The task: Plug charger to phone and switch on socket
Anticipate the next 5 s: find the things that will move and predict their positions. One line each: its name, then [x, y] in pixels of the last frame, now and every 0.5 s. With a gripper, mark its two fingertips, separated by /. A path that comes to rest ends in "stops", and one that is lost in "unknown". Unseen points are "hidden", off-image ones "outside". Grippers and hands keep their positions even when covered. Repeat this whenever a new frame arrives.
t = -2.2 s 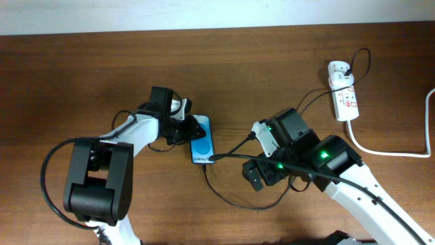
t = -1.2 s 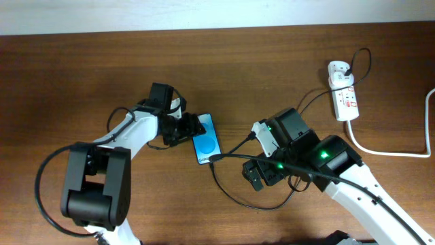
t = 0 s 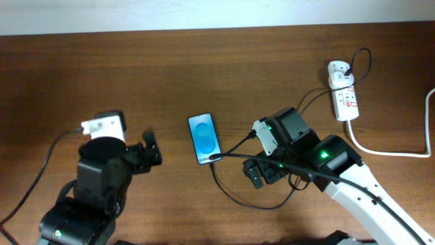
robot's left gripper: [109, 140]/[151, 132] [93, 115]/[136, 111] [72, 199]/[123, 199] [80, 221]/[128, 223] [97, 154]/[138, 155] [118, 158]/[153, 157] [114, 161]/[148, 157] [115, 157]/[149, 153] stops
robot's right gripper: [245, 172]/[274, 154] [247, 174]/[275, 156] [246, 173]/[274, 155] [246, 173]/[275, 155] [245, 169]/[273, 151] [240, 166]/[268, 148] [237, 161]/[265, 143] [236, 161]/[264, 143] [252, 150]/[252, 150] [294, 144]/[294, 144] [374, 174]/[375, 174]

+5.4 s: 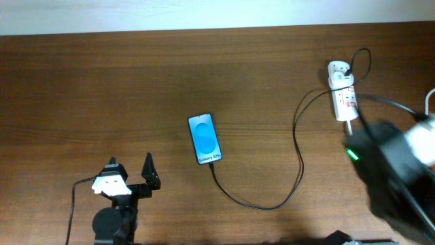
robot's right gripper: [382, 135]/[383, 135] [354, 81]/[354, 81] [352, 89]/[353, 89] [360, 84]/[360, 85] [357, 86]/[357, 86] [352, 85]/[352, 86] [351, 87]/[351, 87] [351, 88]/[352, 88] [350, 87]/[350, 87] [349, 88]/[349, 88] [338, 91]/[338, 91]

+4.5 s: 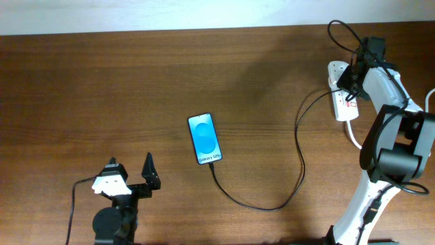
white power strip: [343, 91] [343, 91] [343, 91] [343, 91] [343, 91] [343, 91] [343, 91] [343, 91] [343, 91] [343, 91] [335, 91]
robot's right gripper: [349, 88]/[349, 88] [338, 91]/[338, 91] [359, 97]/[359, 98] [352, 86]/[352, 86] [351, 86]/[351, 86] [350, 88]/[351, 88] stops

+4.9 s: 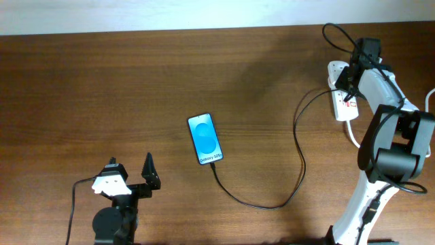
white power strip: [343, 91] [300, 91] [300, 91] [300, 91] [300, 91] [299, 91] [294, 92] stops
black charger cable: [298, 146] [280, 150] stops
robot's right gripper: [348, 86]/[348, 87] [304, 81]/[304, 81] [329, 82]/[330, 82] [311, 78]/[311, 78] [304, 82]/[304, 82] [304, 80]/[304, 80] [298, 83]/[298, 83] [299, 84]/[299, 84] [298, 85]/[298, 85] [298, 82]/[299, 82] [301, 76]/[301, 76]

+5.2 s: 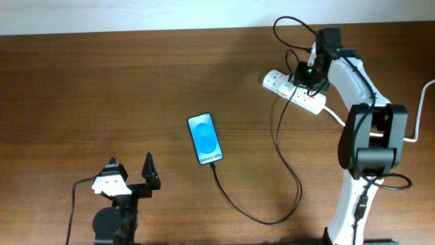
robot's right gripper: [299, 83]/[299, 83] [298, 82]/[298, 82] [297, 83]/[297, 83] [296, 86]/[296, 86] [339, 72]/[339, 72] [379, 88]/[403, 96] [413, 225]/outside [356, 145]/[400, 154] [333, 139]/[366, 146] [317, 144]/[348, 149] [317, 144]/[348, 149]

